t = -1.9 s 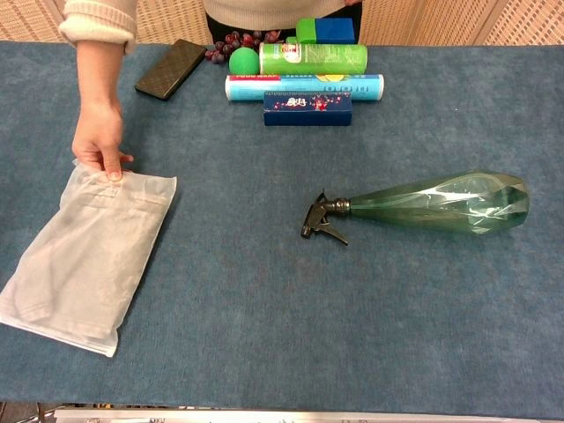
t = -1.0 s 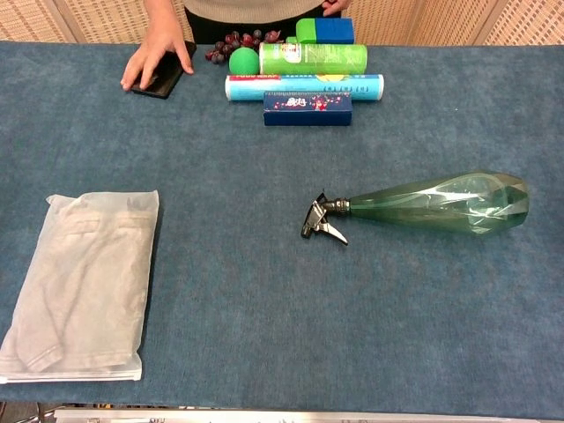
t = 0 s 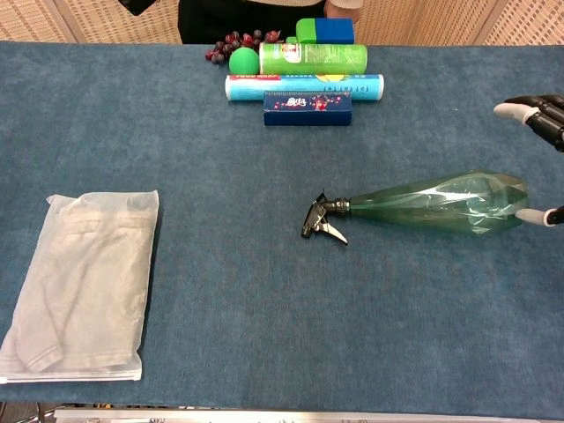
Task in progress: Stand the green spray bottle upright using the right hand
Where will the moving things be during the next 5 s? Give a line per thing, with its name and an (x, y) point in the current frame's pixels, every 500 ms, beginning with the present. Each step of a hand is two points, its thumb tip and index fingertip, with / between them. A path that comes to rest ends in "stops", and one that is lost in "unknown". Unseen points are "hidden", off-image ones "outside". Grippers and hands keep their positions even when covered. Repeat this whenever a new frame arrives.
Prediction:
green spray bottle: (437, 206) (437, 206) (439, 202) (438, 192) (437, 190) (437, 190) (437, 190) (437, 190) (439, 188) (426, 175) (408, 144)
black smartphone: (141, 1) (109, 18) (41, 17) hidden hidden hidden hidden hidden hidden hidden hidden
crumpled white tissue: hidden hidden hidden (142, 15) (133, 25) (75, 16) (73, 22) (84, 33) hidden hidden hidden
right robot hand: (516, 214)/(494, 109) (471, 224)/(435, 130) (459, 226)/(424, 141) (477, 206)/(450, 120) (466, 217)/(427, 132) (441, 219)/(392, 144) (426, 226)/(374, 157) (420, 226)/(377, 173) (420, 224)/(389, 183) (412, 203)/(389, 160) (391, 170)/(386, 110)
human hand on the left: outside (105, 13)/(118, 25) (37, 24)/(48, 26) outside outside outside outside outside outside outside outside
human hand on the right: (330, 20)/(337, 26) (287, 20)/(291, 28) (159, 1)/(162, 5) (141, 8)/(141, 27) (133, 21)/(128, 35) (73, 13)/(66, 20) (66, 26)/(67, 33) (76, 34)/(90, 40) outside outside outside

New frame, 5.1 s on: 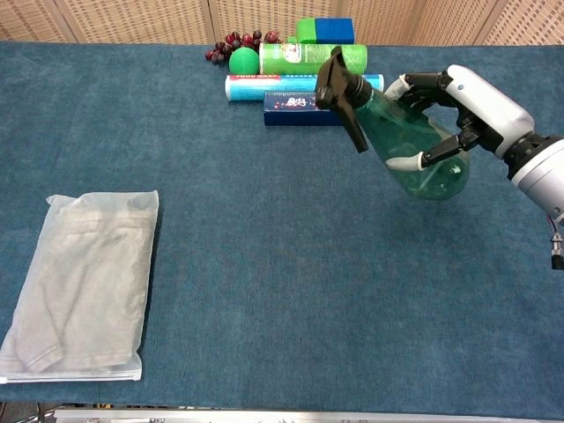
green spray bottle: (405, 137) (422, 118) (433, 113) (434, 113) (434, 121) (439, 126) stops
right robot hand: (387, 163)/(385, 99) (405, 137)/(415, 90) (418, 130)/(430, 90) (422, 127)/(432, 94) (421, 137)/(426, 101) (424, 148)/(428, 90) (426, 158)/(441, 70) (432, 161)/(450, 61) (449, 152)/(472, 35) (503, 155)/(523, 39) outside

